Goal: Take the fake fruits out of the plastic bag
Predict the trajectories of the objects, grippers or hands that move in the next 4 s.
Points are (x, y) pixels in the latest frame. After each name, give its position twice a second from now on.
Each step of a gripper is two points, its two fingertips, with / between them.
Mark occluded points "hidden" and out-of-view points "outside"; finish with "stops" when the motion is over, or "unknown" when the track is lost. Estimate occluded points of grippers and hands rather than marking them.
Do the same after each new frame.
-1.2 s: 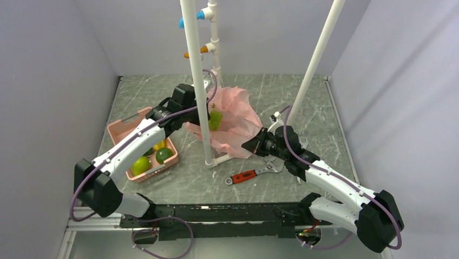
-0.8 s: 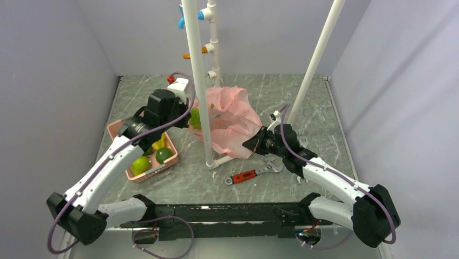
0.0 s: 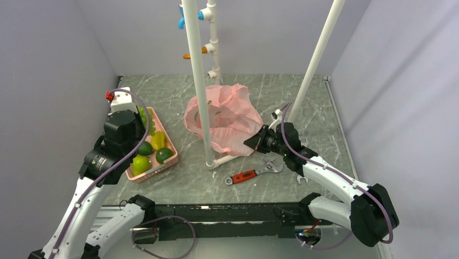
green grape bunch: (146, 121) hidden (140, 140) (140, 131) (144, 129) stops
pink plastic bag: (223, 119) (217, 124) (211, 128) (209, 122) (203, 105) (202, 97) stops
robot's left gripper: (137, 116)/(137, 116) (135, 134)/(135, 134) (126, 133)/(127, 133) (125, 134)/(139, 126) (130, 132)/(146, 124) (134, 132)/(152, 124) (125, 123)/(147, 117) (103, 117)/(129, 111) (107, 116)/(133, 112)
robot's right gripper: (245, 141)/(245, 142) (238, 160)/(238, 160) (238, 157)/(238, 157) (234, 151)/(234, 151) (226, 127)/(227, 127) (222, 117)/(233, 118) (240, 108)/(258, 106) (297, 108)/(322, 111) (324, 112)/(350, 119)

